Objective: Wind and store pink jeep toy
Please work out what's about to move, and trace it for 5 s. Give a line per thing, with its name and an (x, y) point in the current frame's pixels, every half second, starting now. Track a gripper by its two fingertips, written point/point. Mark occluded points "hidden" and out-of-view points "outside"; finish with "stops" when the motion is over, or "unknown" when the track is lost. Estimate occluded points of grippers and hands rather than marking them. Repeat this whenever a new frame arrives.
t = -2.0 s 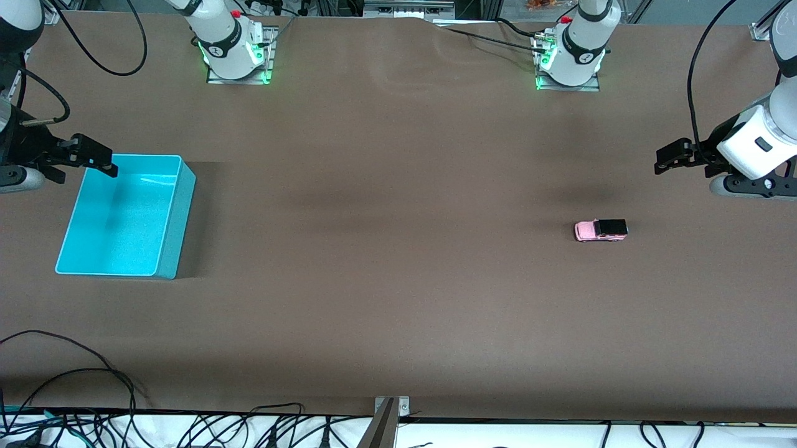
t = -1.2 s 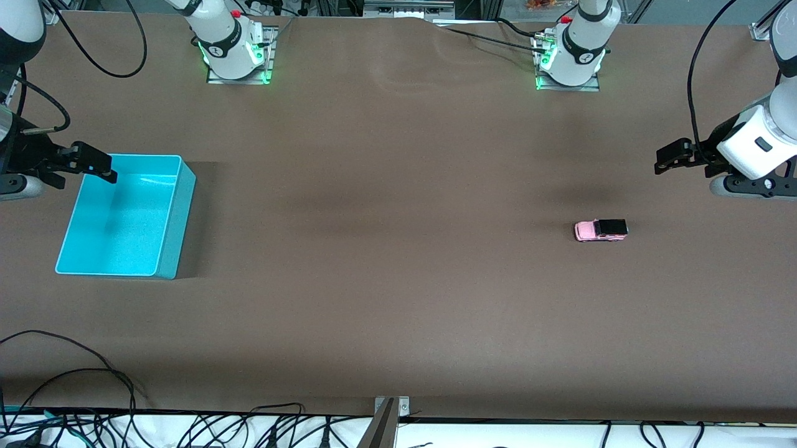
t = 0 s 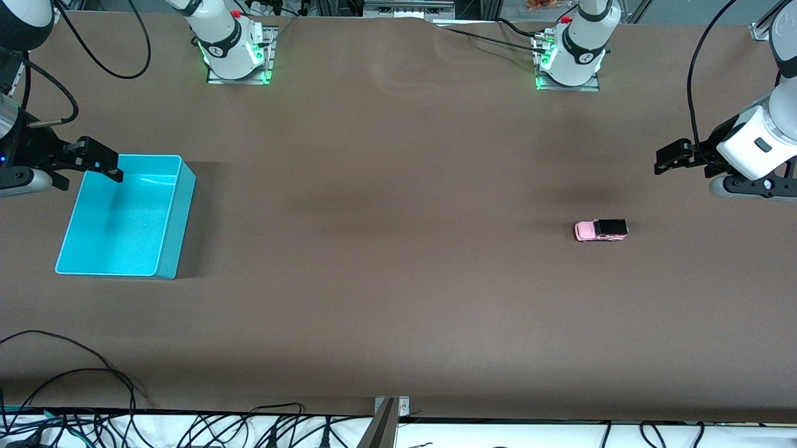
robot's left gripper: (658, 169)/(705, 172) (658, 169)/(704, 173) (659, 169)/(706, 173) (659, 169)/(706, 173) (660, 171)/(707, 174) (666, 171)/(714, 174) (656, 182)/(701, 182) (644, 199)/(685, 186) (636, 230)/(661, 199) (629, 244)/(632, 209) (621, 242)/(616, 209)
robot's right gripper: (70, 185)/(119, 178) (66, 185)/(115, 178) (59, 185)/(107, 179) stops

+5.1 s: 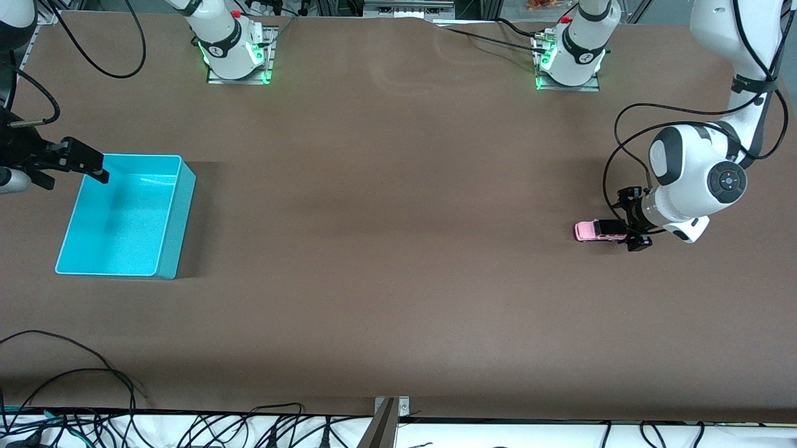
pink toy jeep: (600, 230) (600, 230) (600, 232) (578, 232) (542, 228) (545, 229) (558, 231) (573, 233) (592, 233) (610, 234) (596, 233)
robot's left gripper: (619, 242)/(613, 209) (611, 246)/(605, 214) (606, 240)/(604, 224) (584, 242)/(583, 225) (540, 234)/(539, 217) (539, 235)/(537, 219) (552, 238)/(551, 221) (586, 242)/(584, 225) (624, 243)/(622, 226) (636, 245)/(634, 225) (663, 251)/(666, 217)

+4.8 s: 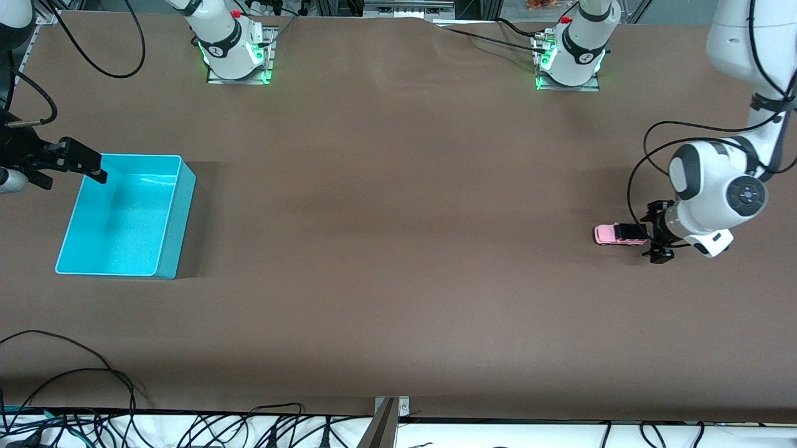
pink toy jeep: (621, 234) (559, 232) (496, 230) (379, 228) (259, 223) (209, 220) stops
robot's left gripper: (646, 254)/(645, 222) (692, 246)/(701, 211) (710, 244)/(742, 220) (696, 233)/(743, 229) (678, 212)/(726, 212) (669, 207)/(716, 207) stops
robot's right gripper: (55, 185)/(103, 179) (55, 185)/(103, 179) (55, 185)/(103, 179) (55, 185)/(103, 179) (55, 185)/(104, 179) (55, 185)/(104, 179) (56, 185)/(104, 178) (57, 185)/(105, 177) (59, 185)/(108, 177) (70, 184)/(118, 178) (80, 188)/(127, 182)

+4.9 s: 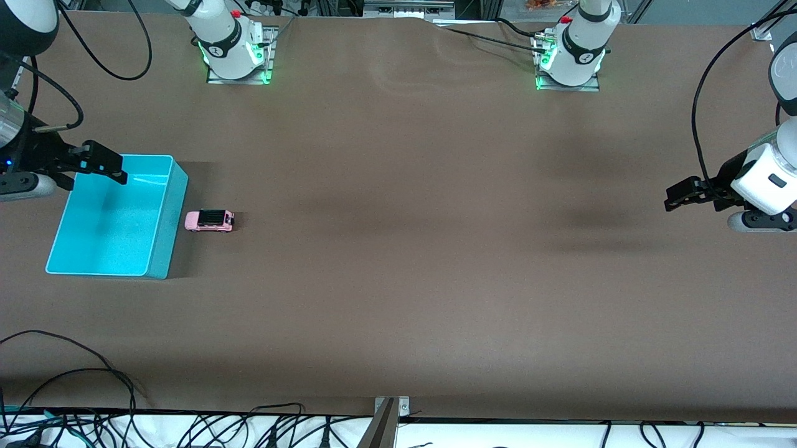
pink toy jeep: (209, 220) (209, 220) (209, 220) (209, 220) (209, 220) (209, 220) (209, 220) (210, 223) (210, 228) (197, 230) (155, 220)
robot's right gripper: (77, 186)/(124, 180) (106, 202)/(149, 199) (169, 209)/(205, 208) (191, 195)/(219, 206) (202, 196)/(219, 218) (209, 202)/(216, 229) (213, 205)/(219, 232) (215, 215)/(217, 231) (221, 218)/(224, 234) (206, 220)/(215, 235) (165, 212)/(181, 222)

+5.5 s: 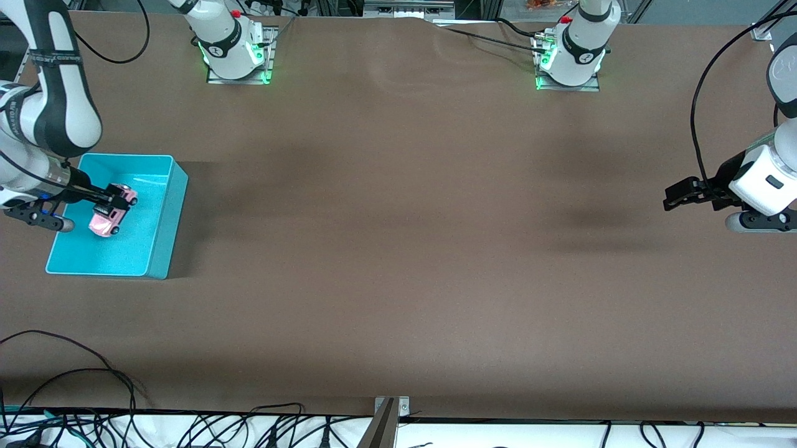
robot's right gripper: (109, 201)/(127, 206) (122, 198)/(139, 202) (122, 196)/(139, 200) (123, 198)/(146, 204) (115, 204)/(145, 211) (86, 196)/(118, 206) (60, 165)/(101, 171) (78, 153)/(122, 157) (81, 154)/(126, 157) (75, 152)/(121, 155) (71, 151)/(118, 154)

